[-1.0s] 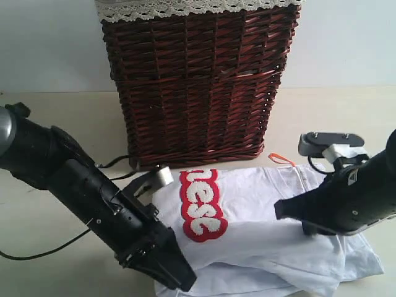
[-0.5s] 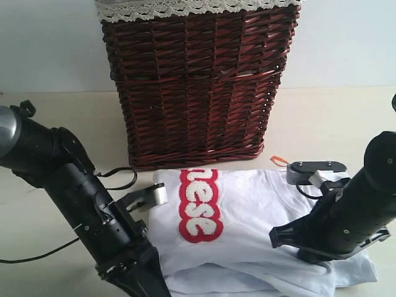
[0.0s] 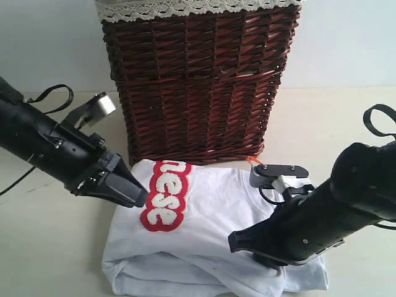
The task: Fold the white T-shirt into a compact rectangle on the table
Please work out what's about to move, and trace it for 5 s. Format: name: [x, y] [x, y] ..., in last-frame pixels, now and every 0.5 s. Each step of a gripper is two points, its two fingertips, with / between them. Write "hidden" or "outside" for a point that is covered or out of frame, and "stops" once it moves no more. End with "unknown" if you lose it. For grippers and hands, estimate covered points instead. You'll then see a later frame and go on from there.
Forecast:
robot's left gripper: [136, 206]/[148, 205] [142, 189]/[143, 189] [48, 117]/[48, 117] outside outside outside outside outside stops
robot's right gripper: [259, 262]/[259, 262] [255, 191]/[259, 191] [372, 116]/[373, 115] outside outside outside outside outside outside outside outside

